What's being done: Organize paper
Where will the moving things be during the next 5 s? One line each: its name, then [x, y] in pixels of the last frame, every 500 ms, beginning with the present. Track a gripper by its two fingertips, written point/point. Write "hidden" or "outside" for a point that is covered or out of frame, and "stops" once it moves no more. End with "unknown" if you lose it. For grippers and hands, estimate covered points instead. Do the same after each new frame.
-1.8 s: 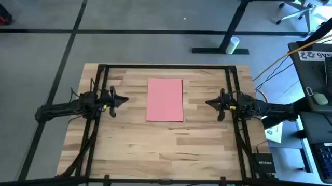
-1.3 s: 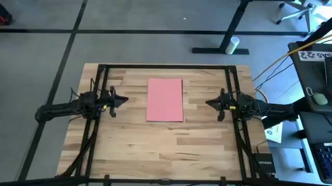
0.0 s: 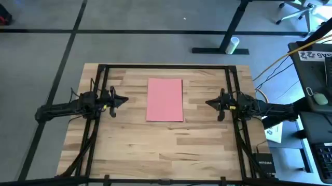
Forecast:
left gripper: [128, 98]/[128, 99] [128, 98]/[128, 99] [128, 98]/[128, 99] [128, 98]/[128, 99] [128, 98]/[128, 99] [133, 97]/[133, 98] [137, 91]/[137, 93] [141, 83]/[141, 85] [146, 82]/[145, 84] [147, 81]/[146, 83] [149, 82]/[148, 84]
right gripper: [205, 102]/[205, 103] [205, 102]/[205, 103] [205, 102]/[205, 103] [205, 102]/[205, 103] [205, 102]/[205, 103] [205, 102]/[205, 103] [206, 100]/[206, 101] [208, 97]/[208, 98] [209, 94]/[209, 95] stops

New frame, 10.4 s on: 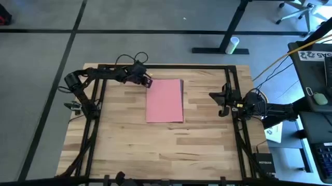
pink paper sheet: [164, 101] [164, 101] [164, 101] [164, 101] [164, 101] [164, 101] [164, 101] [160, 100] [154, 98] [149, 96] [149, 96]
left gripper: [151, 78]/[147, 83] [151, 78]/[147, 83] [152, 79]/[147, 84] [153, 78]/[148, 83] [153, 77]/[148, 83] [153, 77]/[149, 83] [153, 77]/[148, 83] [150, 79]/[144, 85] [145, 82]/[138, 87] [142, 89]/[134, 92] [148, 110]/[140, 110]

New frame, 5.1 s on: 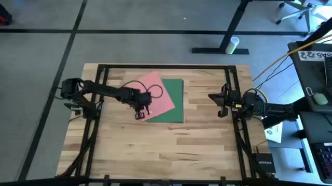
pink paper sheet: [149, 96] [140, 94] [132, 92] [132, 92] [130, 92] [130, 92] [127, 92] stops
left gripper: [149, 114]/[141, 114] [141, 117]/[132, 115] [135, 121]/[126, 118] [136, 126]/[128, 123] [132, 124]/[124, 122] [136, 117]/[129, 117] [136, 111]/[130, 112] [135, 108]/[129, 109] [138, 94]/[133, 96] [140, 91]/[135, 93] [142, 97]/[137, 99]

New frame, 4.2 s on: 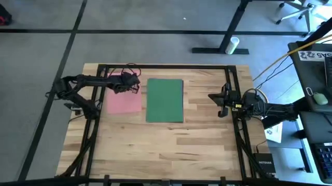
left gripper: [139, 87]/[134, 89] [141, 93]/[136, 95] [142, 100]/[137, 102] [142, 107]/[137, 109] [135, 112]/[129, 114] [135, 113]/[129, 114] [140, 117]/[134, 118] [144, 126]/[139, 125] [147, 128]/[142, 127] [147, 133]/[141, 128] [145, 137]/[138, 130]

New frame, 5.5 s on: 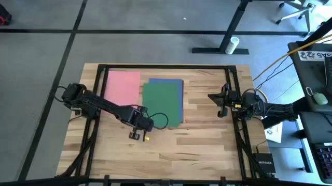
green paper sheet: [161, 104] [147, 120] [132, 131] [130, 133] [126, 136] [122, 139] [120, 140] stops
left gripper: [144, 141]/[136, 133] [130, 156]/[123, 149] [118, 166]/[112, 161] [108, 173]/[102, 167] [111, 169]/[105, 165] [115, 165]/[109, 162] [122, 162]/[116, 159] [131, 159]/[125, 157] [140, 157]/[135, 155] [137, 162]/[132, 160] [135, 165]/[130, 164]

